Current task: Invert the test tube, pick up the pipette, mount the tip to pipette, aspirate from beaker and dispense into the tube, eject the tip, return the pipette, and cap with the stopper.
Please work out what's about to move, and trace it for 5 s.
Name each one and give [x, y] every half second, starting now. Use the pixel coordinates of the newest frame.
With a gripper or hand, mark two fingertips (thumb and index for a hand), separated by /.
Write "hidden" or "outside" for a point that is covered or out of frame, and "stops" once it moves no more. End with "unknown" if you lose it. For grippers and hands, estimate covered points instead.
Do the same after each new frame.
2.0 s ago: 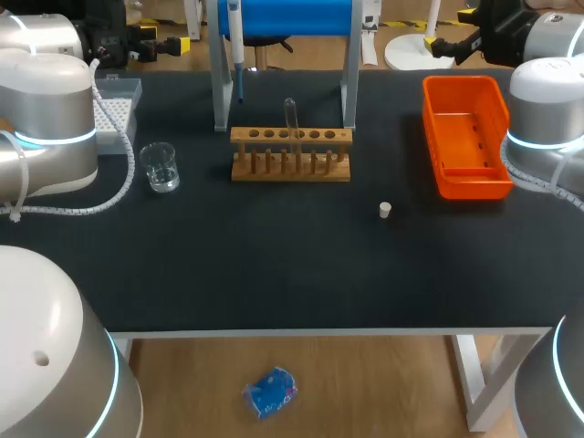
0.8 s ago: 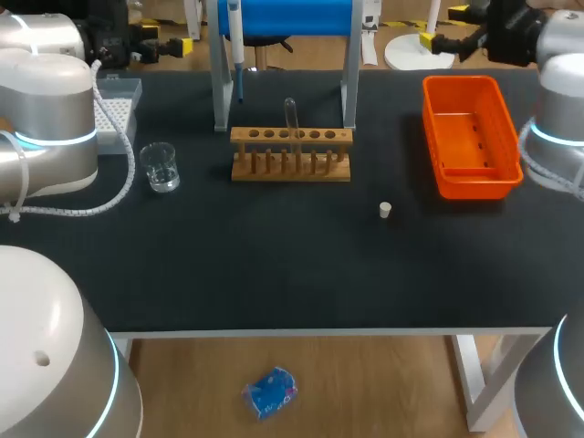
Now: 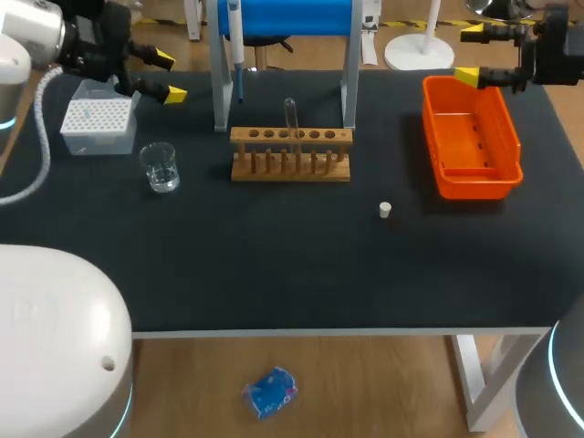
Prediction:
robot's left gripper: [175, 65]/[185, 93] [189, 74]/[193, 102] [198, 90]/[205, 119] stops
robot's right gripper: [451, 71]/[456, 37] [436, 89]/[436, 57] [387, 115]/[383, 82] [371, 119]/[368, 86] [346, 135]/[342, 103] [325, 139]/[322, 107] [302, 138]/[298, 107] [288, 139]/[284, 110] [281, 132]/[279, 118] [281, 129]/[280, 122] [283, 127]/[282, 120]

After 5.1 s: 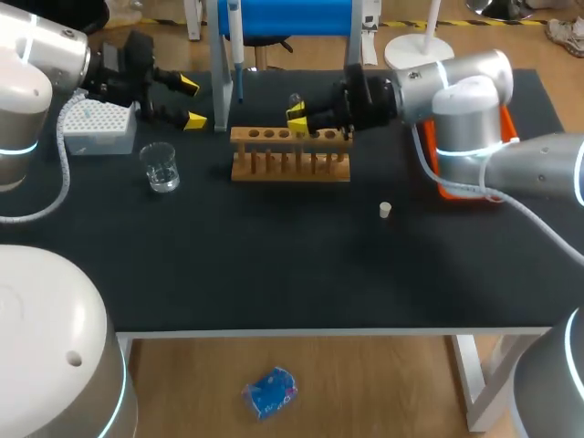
clear glass test tube: [297, 130] [299, 131] [299, 130] [300, 125] [300, 120] [300, 116] [300, 110] [300, 105] [305, 93] [311, 93] [315, 99]
robot's left gripper: [198, 91]/[205, 119] [198, 91]/[205, 119] [198, 91]/[205, 119] [198, 91]/[205, 119] [198, 91]/[205, 119] [198, 91]/[205, 119] [198, 91]/[205, 119] [198, 91]/[205, 119] [198, 91]/[205, 119] [198, 90]/[205, 119] [217, 87]/[219, 132]
robot's right gripper: [285, 125]/[284, 118] [288, 126]/[287, 120] [288, 124]/[287, 117] [288, 119]/[288, 112] [289, 112]/[288, 105] [289, 107]/[289, 99] [288, 100]/[288, 92] [289, 93]/[289, 85] [294, 80]/[294, 73] [298, 78]/[298, 71] [306, 78]/[306, 76]

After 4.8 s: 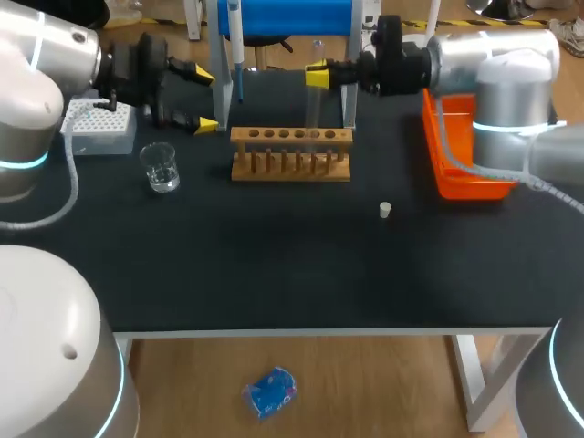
clear glass test tube: [314, 97] [318, 102] [321, 108] [320, 116] [315, 122] [307, 124] [300, 126] [296, 127] stops
robot's left gripper: [213, 83]/[216, 122] [217, 90]/[219, 139] [233, 107]/[227, 159] [227, 117]/[216, 159] [256, 123]/[246, 163] [272, 131]/[266, 167] [285, 136]/[285, 164] [301, 139]/[294, 168] [311, 136]/[303, 169] [311, 134]/[306, 159] [309, 144]/[308, 152]
robot's right gripper: [302, 77]/[302, 73] [307, 76]/[307, 76] [302, 79]/[302, 84] [302, 82]/[304, 89] [296, 98]/[297, 106] [287, 101]/[287, 109] [281, 99]/[281, 108] [279, 102]/[278, 111] stops

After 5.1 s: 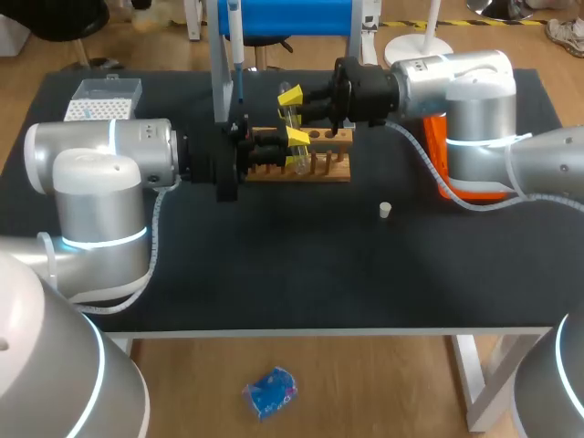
clear glass test tube: [293, 129] [287, 126] [282, 123] [284, 114] [288, 107] [296, 105] [299, 95] [300, 91] [296, 89] [298, 92] [296, 94]
human hand: outside outside outside outside [81, 13]/[85, 23] [56, 43]/[61, 54] [35, 1]/[34, 7] outside outside outside outside
robot's left gripper: [309, 144]/[308, 152] [303, 138]/[302, 147] [296, 125]/[295, 136] [293, 119]/[292, 131] [301, 90]/[302, 101] [307, 83]/[309, 92] [307, 67]/[310, 75] [308, 64]/[309, 72] [304, 61]/[306, 69] [306, 66]/[308, 73] [304, 70]/[305, 77]
robot's right gripper: [276, 103]/[275, 112] [284, 86]/[283, 114] [315, 92]/[317, 105] [319, 103]/[323, 100] [353, 132]/[355, 106] [356, 137]/[356, 102] [367, 142]/[364, 105] [365, 147]/[363, 110] stops

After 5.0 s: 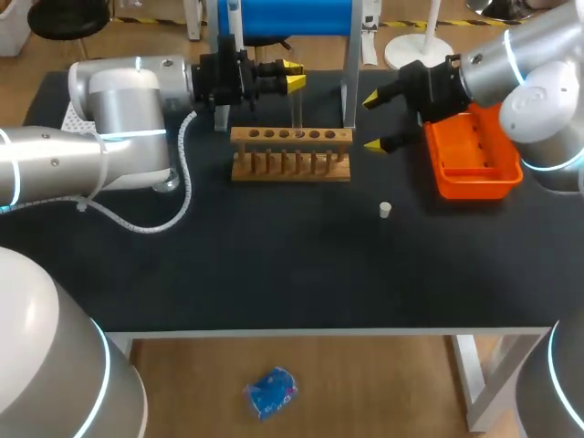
clear glass test tube: [296, 94] [297, 96] [297, 102] [298, 107] [298, 112] [298, 115] [297, 117] [297, 119] stops
robot's left gripper: [304, 70]/[305, 77] [304, 70]/[306, 77] [306, 76]/[308, 83] [307, 84]/[308, 90] [307, 91]/[308, 97] [305, 95]/[307, 101] [305, 98]/[307, 104] [305, 100]/[306, 106] [304, 100]/[306, 109] [288, 84]/[296, 111] [254, 79]/[265, 106]

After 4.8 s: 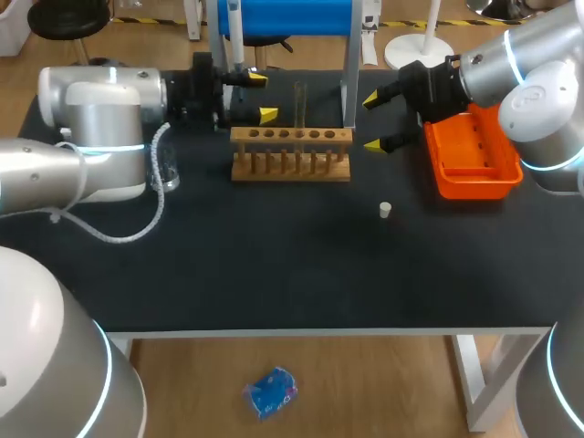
robot's left gripper: [268, 82]/[277, 109] [239, 77]/[255, 102] [228, 68]/[251, 91] [227, 68]/[253, 91] [219, 61]/[251, 80] [196, 73]/[230, 90] [173, 80]/[207, 98] [155, 86]/[188, 101] [107, 95]/[138, 110] [98, 99]/[133, 113] [85, 104]/[118, 120]
robot's right gripper: [364, 147]/[362, 110] [359, 138]/[360, 102] [358, 119]/[367, 85] [360, 120]/[369, 87] [351, 117]/[363, 87] [336, 140]/[343, 107] [329, 150]/[336, 115] [326, 160]/[329, 125] [335, 194]/[330, 156] [342, 208]/[335, 168] [350, 222]/[338, 182]

